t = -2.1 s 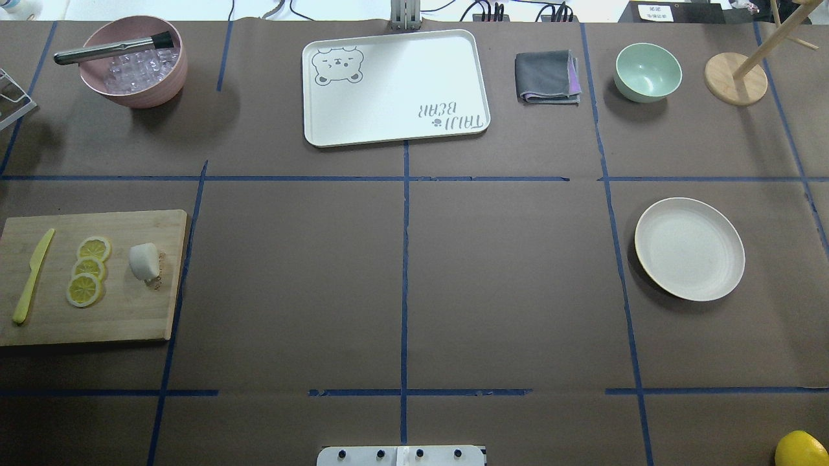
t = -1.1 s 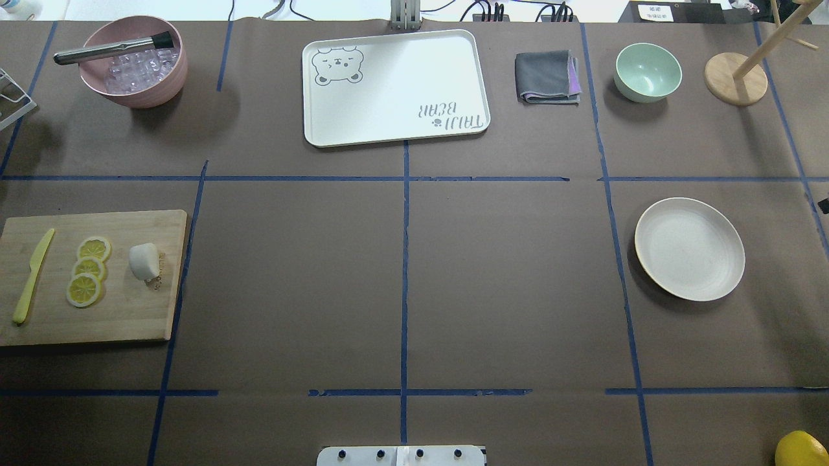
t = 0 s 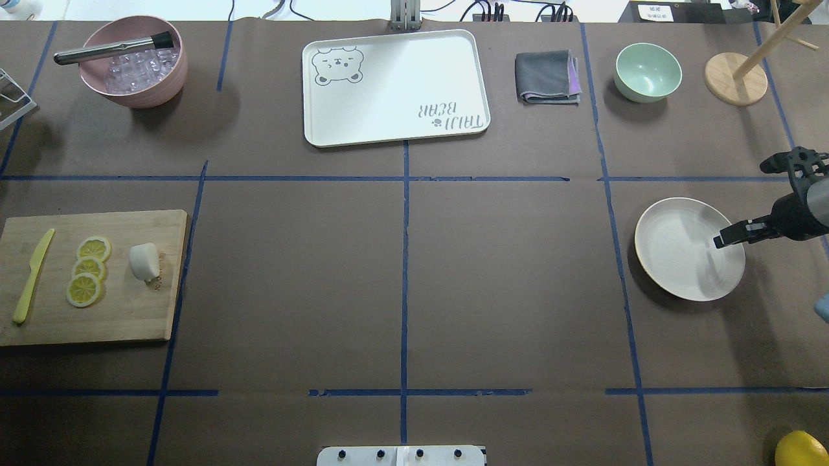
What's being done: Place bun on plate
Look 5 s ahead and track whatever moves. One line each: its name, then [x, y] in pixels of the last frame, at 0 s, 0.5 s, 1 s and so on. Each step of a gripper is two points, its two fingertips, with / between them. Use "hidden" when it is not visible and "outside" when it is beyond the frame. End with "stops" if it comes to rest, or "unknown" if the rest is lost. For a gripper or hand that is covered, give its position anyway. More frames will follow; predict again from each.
round white plate: [689, 249] [675, 247] [597, 224] [516, 219] [442, 241] [403, 253] stops
robot's right gripper: [714, 244]/[745, 239] [720, 239]/[723, 238] [662, 206]/[663, 206] [541, 205]/[543, 205] [461, 240]/[463, 240] [451, 252]/[456, 252] [461, 219]/[504, 223] [594, 133]/[642, 131] [791, 127]/outside outside outside

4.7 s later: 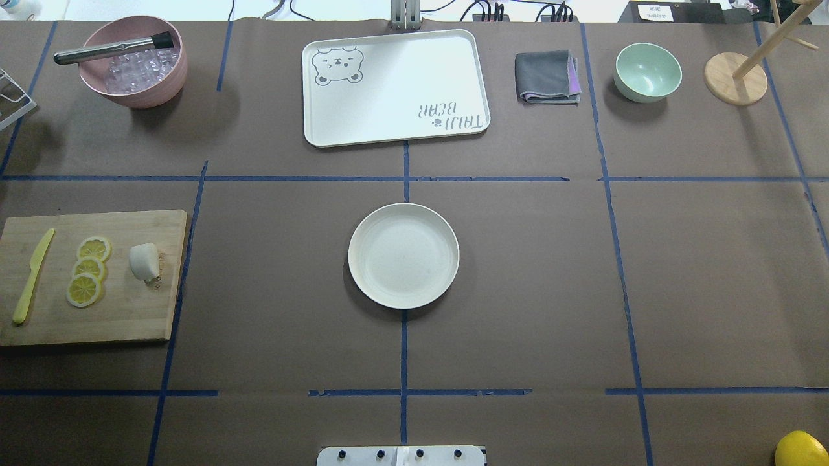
white bun: [144, 261] [144, 261] [144, 261] [144, 261] [158, 255] [181, 245] [211, 235] [335, 246] [401, 260] stops
robot's left gripper: outside outside [19, 219]/[72, 217] [100, 256]/[152, 250] [121, 264]/[165, 259] [148, 261]/[162, 259] [212, 234]/[222, 233] [333, 243]/[342, 241] [394, 261]/[406, 259] [384, 265]/[424, 257] [324, 237]/[374, 235]

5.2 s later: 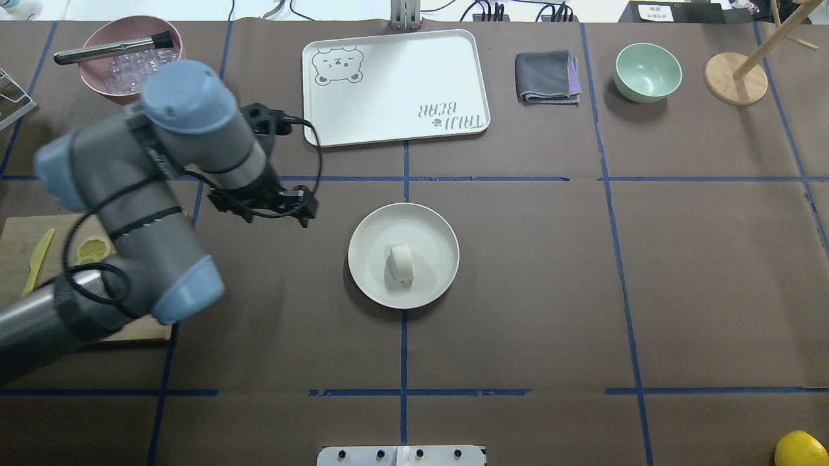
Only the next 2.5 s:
robot's left gripper: [249, 217]/[299, 221] [25, 182]/[70, 196] outside outside outside outside

